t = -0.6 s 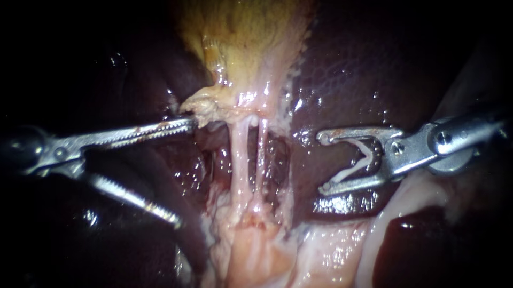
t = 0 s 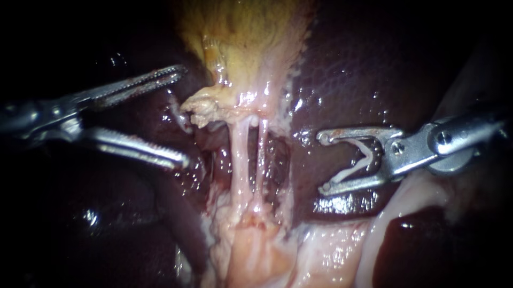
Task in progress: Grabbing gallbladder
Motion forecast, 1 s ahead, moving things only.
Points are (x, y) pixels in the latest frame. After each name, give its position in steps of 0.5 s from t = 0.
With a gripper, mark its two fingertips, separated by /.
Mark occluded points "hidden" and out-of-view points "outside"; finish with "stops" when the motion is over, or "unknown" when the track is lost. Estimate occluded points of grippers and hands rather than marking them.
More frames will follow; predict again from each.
left gripper: (185, 70)/(188, 163) (216, 83)/(224, 128) (215, 101)/(216, 106)

